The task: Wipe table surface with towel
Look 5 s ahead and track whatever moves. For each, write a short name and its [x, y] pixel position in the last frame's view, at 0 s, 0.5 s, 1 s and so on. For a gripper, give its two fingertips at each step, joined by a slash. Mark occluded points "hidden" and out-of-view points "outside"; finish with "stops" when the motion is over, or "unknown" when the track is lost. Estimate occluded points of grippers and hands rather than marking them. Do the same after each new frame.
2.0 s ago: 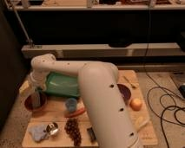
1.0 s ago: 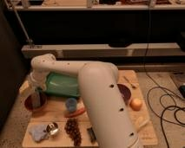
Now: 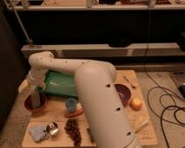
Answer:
blue-grey towel: [39, 133] [39, 133] [39, 133] [39, 133] [39, 133] [39, 133] [39, 133] [39, 133] [39, 134] [37, 135] [36, 136]
robot's right gripper: [41, 88]/[20, 92] [35, 84]/[11, 90] [34, 92]/[8, 102] [36, 97]/[11, 107] [36, 104]/[11, 117] [33, 120]/[9, 138] [37, 125]/[14, 143] [39, 126]/[16, 143] [40, 129]/[22, 142] [35, 133]/[29, 137] [34, 135]/[32, 136]

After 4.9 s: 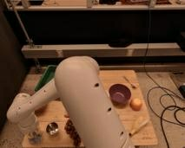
blue-grey towel: [35, 137] [41, 134] [46, 131] [44, 126] [38, 125] [32, 129] [30, 135] [35, 138] [42, 140] [48, 135] [51, 129]
small steel cup: [52, 129] [55, 128] [57, 128] [58, 128] [58, 128] [58, 128] [58, 128] [58, 128] [58, 128] [60, 125] [62, 123]
robot's right gripper: [33, 135]/[32, 136] [40, 133]/[39, 134] [45, 128]/[44, 128] [42, 122]/[41, 122] [37, 120]/[35, 121] [28, 126]/[26, 127] [25, 132]/[24, 133] [29, 137]/[28, 138] [39, 137]/[38, 138] [46, 133]/[44, 134] [49, 124]/[47, 125]

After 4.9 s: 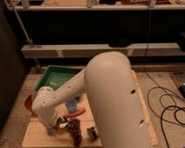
blue-grey towel: [51, 130] [47, 124] [41, 122] [32, 126] [28, 136] [32, 143] [39, 143] [45, 141] [50, 132] [51, 125] [43, 124]
robot's right gripper: [49, 126]/[48, 126] [44, 121]/[43, 121] [38, 119]/[37, 119] [28, 123]/[27, 124] [24, 133]/[22, 134] [27, 140]/[25, 141] [33, 142]/[32, 142] [42, 138]/[40, 138] [46, 128]/[45, 129] [47, 120]/[46, 121] [42, 118]/[40, 119]

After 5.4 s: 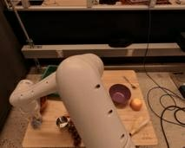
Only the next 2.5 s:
blue-grey towel: [36, 123] [33, 125] [35, 132] [37, 140] [42, 142] [49, 136]
robot's right gripper: [33, 119]/[32, 119] [29, 123]/[28, 123] [25, 132]/[24, 133] [30, 139]/[29, 140] [40, 139]/[38, 140] [49, 134]/[47, 135]

